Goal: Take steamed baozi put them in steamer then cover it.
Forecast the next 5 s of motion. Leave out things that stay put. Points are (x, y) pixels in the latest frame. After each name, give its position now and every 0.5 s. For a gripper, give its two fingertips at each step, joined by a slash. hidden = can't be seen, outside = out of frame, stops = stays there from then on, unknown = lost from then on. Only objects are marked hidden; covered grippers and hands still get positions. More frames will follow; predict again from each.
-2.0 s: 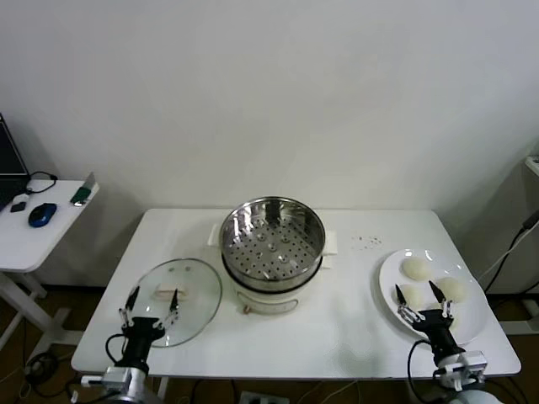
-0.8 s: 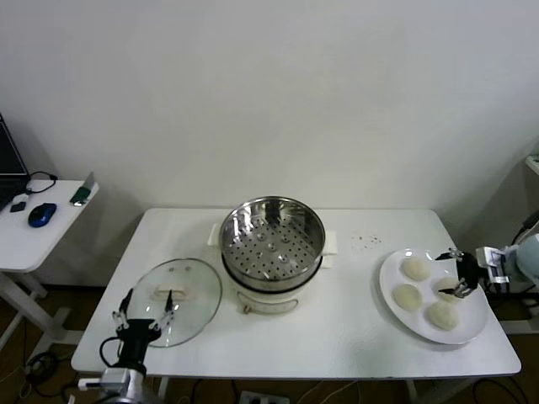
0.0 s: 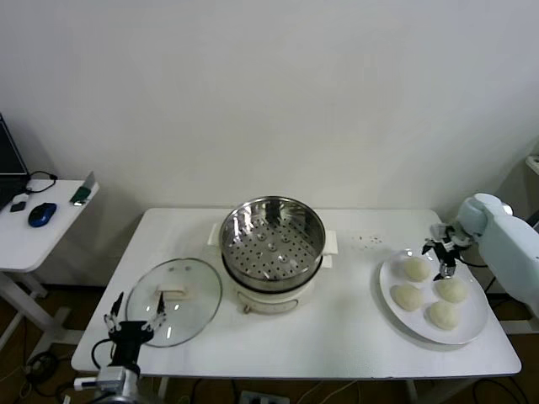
white baozi: (416, 268) (415, 265) (413, 262) (412, 259) (363, 209) (319, 188) (281, 211) (274, 227) stops
robot's left gripper: (123, 290)/(162, 290) (120, 295)/(159, 294) (117, 297)/(156, 296) (117, 299)/(156, 298) (122, 301)/(161, 300) (120, 305)/(160, 304) (117, 310)/(157, 309) (117, 312)/(157, 310) (115, 313)/(155, 311) (115, 307)/(155, 307) (115, 299)/(156, 299)
robot's right gripper: (421, 258)/(433, 284) (412, 257)/(424, 282) (415, 261)/(426, 282) (403, 240)/(417, 260) (351, 186)/(372, 200) (285, 187)/(310, 195) (264, 219)/(290, 221) (263, 228)/(291, 229) (265, 215)/(295, 217) (305, 185)/(331, 202) (383, 218)/(396, 245)

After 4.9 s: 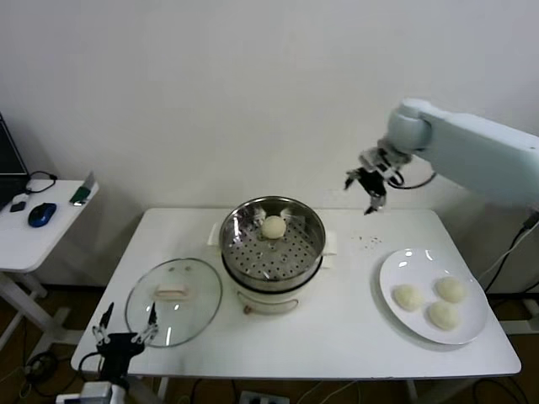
white baozi: (408, 296) (408, 296) (408, 296) (408, 296) (402, 275) (394, 248) (342, 239) (289, 229) (253, 235) (248, 249) (248, 249)
robot's left gripper: (115, 300)/(155, 299) (114, 301)/(155, 301) (114, 304)/(154, 304) (113, 306)/(154, 306) (114, 307)/(154, 307) (122, 304)/(162, 305) (129, 304)/(169, 306) (130, 301)/(170, 305) (129, 303)/(169, 307) stops
robot's right gripper: (370, 204)/(385, 231) (405, 263)/(415, 292) (411, 282)/(419, 310) (409, 287)/(417, 315) (409, 285)/(416, 308) (389, 225)/(394, 247) (325, 177)/(328, 199) (272, 201)/(276, 223) (252, 233)/(257, 255) (252, 242)/(256, 264) (252, 238)/(257, 264)

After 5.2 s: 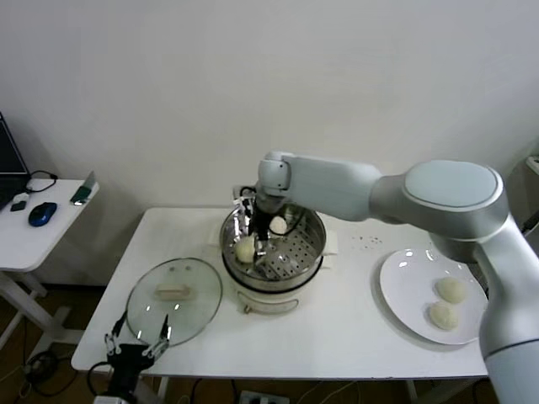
white baozi: (443, 315) (443, 315) (443, 315) (443, 315) (443, 315) (443, 313) (443, 310) (415, 257) (363, 245) (308, 247) (280, 259)
robot's left gripper: (129, 308)/(168, 312) (127, 310)/(167, 313) (125, 302)/(165, 304) (121, 309)/(161, 311) (121, 311)/(161, 312) (121, 312)/(161, 313) (125, 310)/(164, 312) (123, 311)/(163, 313) (123, 315)/(163, 316) (120, 316)/(161, 318) (115, 318)/(156, 319)
robot's right gripper: (255, 233)/(261, 259) (301, 210)/(309, 237) (382, 244)/(394, 274) (431, 285)/(444, 317) (446, 301)/(459, 333) (444, 305)/(457, 334) (444, 303)/(457, 328) (406, 244)/(424, 265) (341, 205)/(368, 217) (285, 237)/(313, 237) (269, 265)/(296, 261)

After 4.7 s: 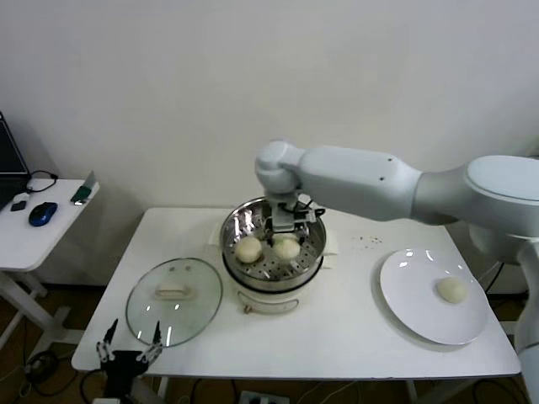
white baozi: (286, 247) (276, 266) stops
white baozi: (451, 290) (451, 290) (451, 290) (451, 290) (451, 290) (451, 290) (451, 290) (451, 289) (450, 282) (429, 249) (366, 205)
robot's left gripper: (119, 316)/(160, 318) (114, 320)/(155, 321) (114, 321)/(155, 322) (119, 320)/(159, 321) (119, 318)/(160, 319) (115, 320)/(156, 320) (115, 321)/(156, 322) (117, 323)/(158, 324) (118, 323)/(159, 324) (130, 318)/(170, 321) (147, 309)/(186, 314)
robot's right gripper: (274, 251)/(302, 249) (265, 269)/(295, 265) (266, 259)/(298, 255) (303, 214)/(334, 226) (386, 230)/(403, 257) (439, 265)/(451, 293) (455, 276)/(466, 304) (453, 279)/(464, 306) (457, 279)/(465, 301) (429, 238)/(436, 259) (363, 188)/(367, 209)

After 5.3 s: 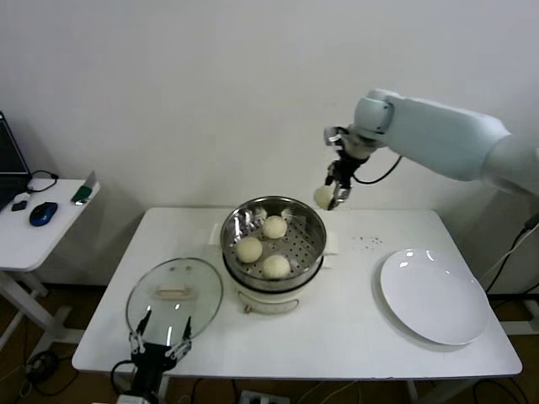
white baozi: (327, 197) (301, 222) (298, 242) stops
robot's left gripper: (153, 308)/(191, 314) (153, 305)/(191, 310) (151, 301)/(189, 307) (150, 302)/(188, 308) (149, 300)/(187, 306) (135, 292)/(175, 297) (122, 278)/(164, 284) (123, 270)/(155, 286) (162, 270)/(173, 290) (175, 273)/(178, 294) (177, 265)/(179, 285)
robot's right gripper: (327, 191)/(331, 212) (304, 215)/(309, 236) (302, 233)/(308, 254) (300, 226)/(306, 251) (299, 199)/(303, 225) (304, 175)/(298, 202) (334, 172)/(315, 194) (378, 193)/(352, 203) (415, 236)/(386, 239) (431, 261)/(401, 262) (432, 269)/(402, 270)

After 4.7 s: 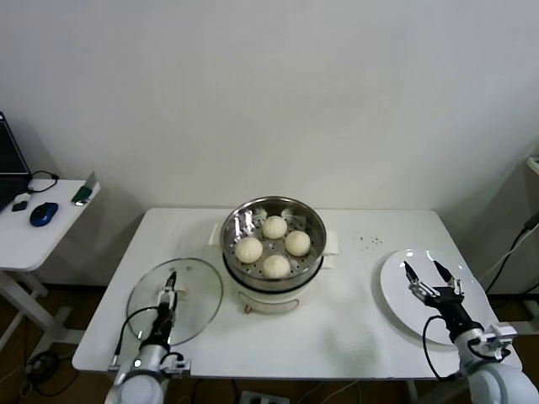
glass lid with white handle: (174, 302) (174, 302) (173, 301) (162, 294) (143, 274) (153, 255) (210, 242) (262, 231) (274, 235) stops
robot's left gripper: (177, 271)/(179, 291) (177, 261)/(179, 281) (178, 263)/(179, 274) (172, 263)/(172, 265) (145, 247)/(146, 250) (144, 210)/(146, 213) (210, 194)/(210, 197) (267, 198)/(267, 201) (280, 200)/(281, 202) (281, 203)/(281, 206) (279, 204)/(279, 207)
robot's right gripper: (432, 264)/(401, 265) (432, 271)/(401, 272) (429, 274)/(398, 274) (429, 272)/(398, 273) (428, 264)/(398, 266) (422, 258)/(392, 261) (424, 262)/(394, 265) (437, 269)/(406, 271) (441, 271)/(410, 274) stops

